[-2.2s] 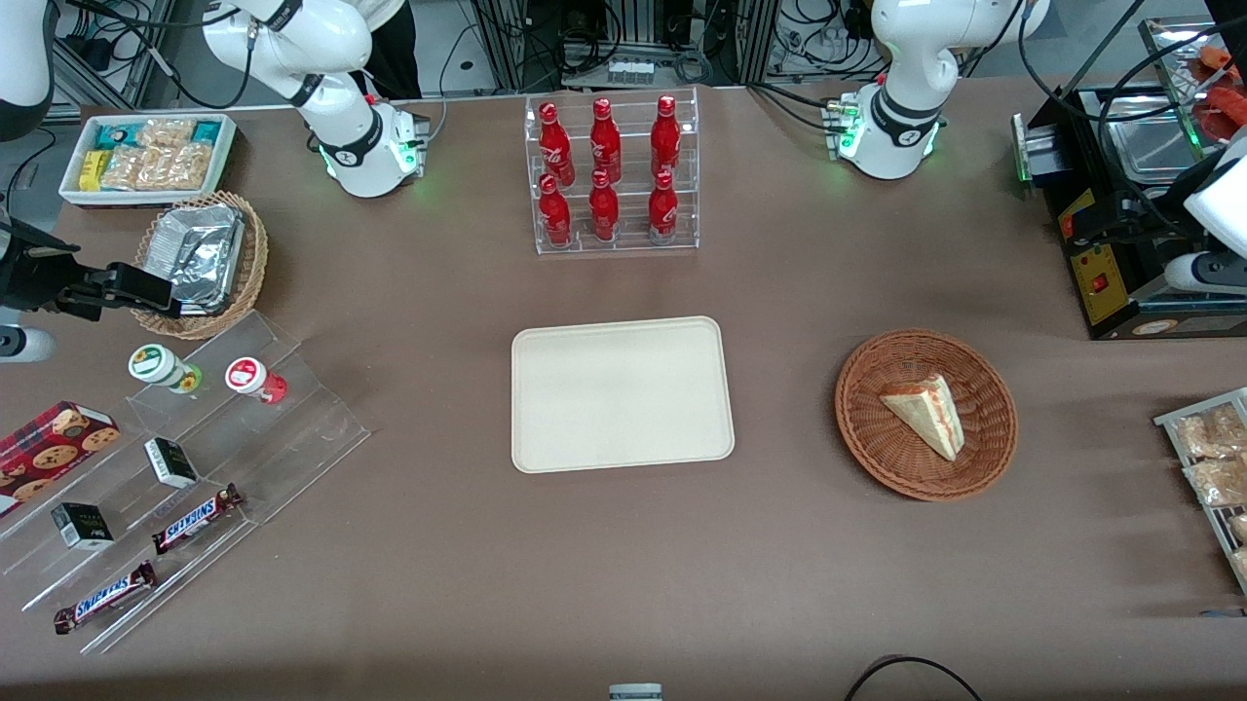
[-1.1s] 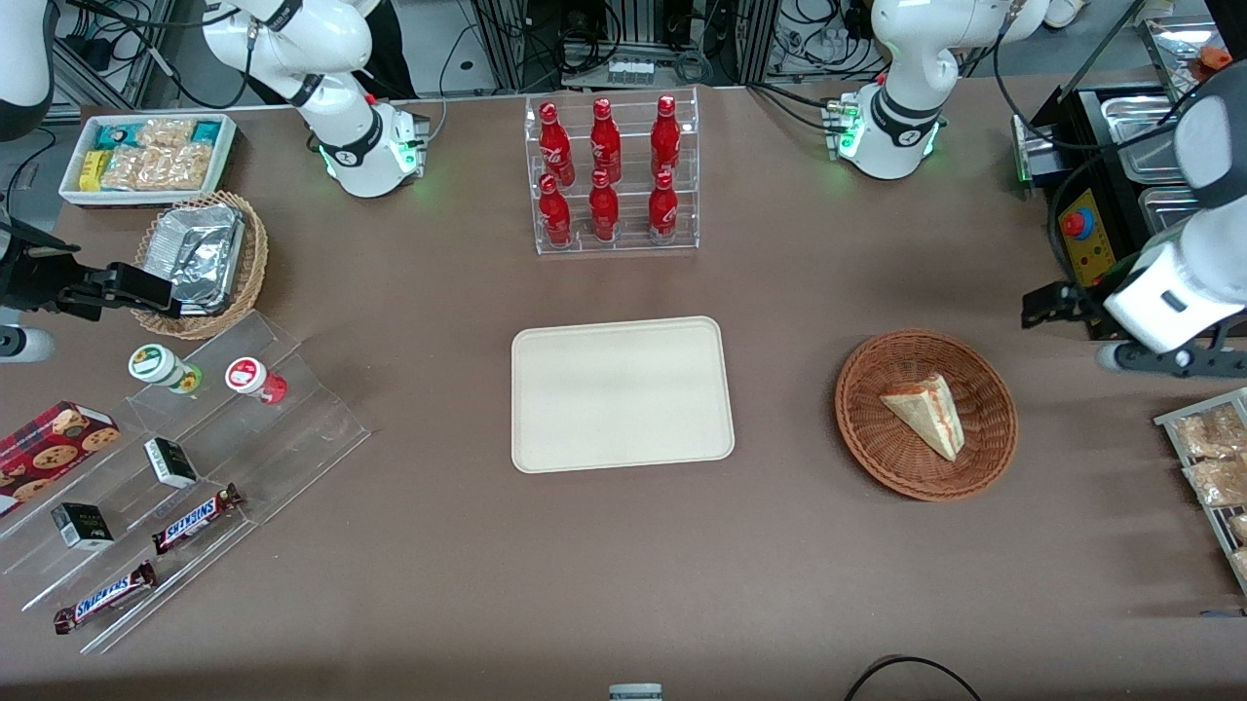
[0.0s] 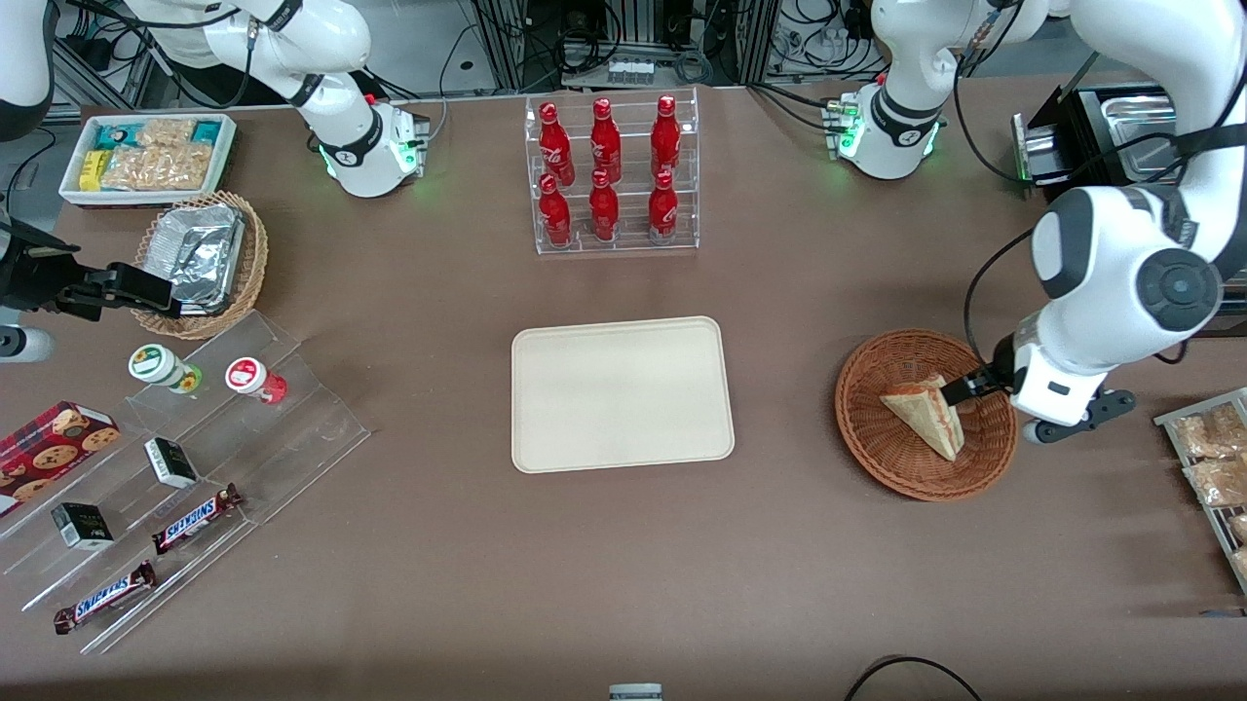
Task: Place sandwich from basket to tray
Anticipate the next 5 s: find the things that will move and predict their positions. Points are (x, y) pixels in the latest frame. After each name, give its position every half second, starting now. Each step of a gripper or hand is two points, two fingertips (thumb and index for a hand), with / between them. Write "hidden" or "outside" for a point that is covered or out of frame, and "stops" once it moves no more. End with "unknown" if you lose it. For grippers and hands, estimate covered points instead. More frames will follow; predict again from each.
triangular sandwich: (929, 413) (929, 413) (929, 413) (929, 413) (929, 413) (933, 411) (905, 406) (845, 401) (746, 403) (672, 393) (638, 393)
person's hand: outside outside outside (425, 23)/(423, 37) (454, 63)/(450, 75) outside outside (452, 86)/(457, 82) (490, 90)/(488, 99) (528, 88)/(524, 97) outside
gripper: (948, 399)/(1002, 375) (939, 412)/(982, 378) (923, 412)/(963, 381) (919, 412)/(957, 380) (913, 413)/(943, 386) (924, 403)/(935, 392) (919, 389)/(927, 384) (842, 382)/(851, 378) (743, 371)/(752, 370) (669, 363)/(678, 362) (630, 367)/(639, 367)

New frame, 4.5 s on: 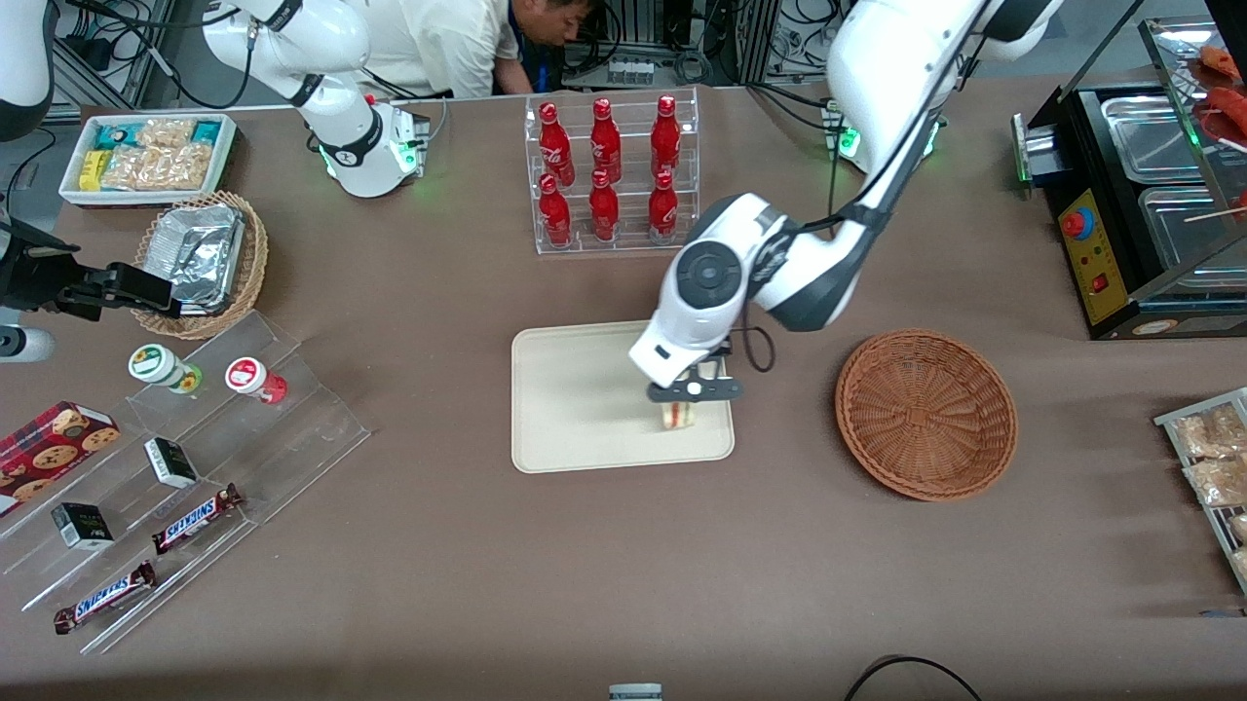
triangular sandwich: (674, 393) (640, 393) (625, 398) stops
person's hand: (528, 88)/(524, 97) outside outside outside (600, 77)/(606, 87) (597, 80)/(601, 89) (596, 77)/(608, 84) (540, 16)/(546, 26) outside outside outside
gripper: (674, 363)/(683, 363) (633, 366)/(641, 366) (621, 379)/(629, 378) (622, 382)/(631, 381) (615, 384)/(638, 381) (594, 382)/(648, 374) (615, 368)/(675, 363) (708, 388)/(776, 381) (842, 391)/(914, 394) (945, 369)/(1019, 373) (974, 315)/(1049, 317)

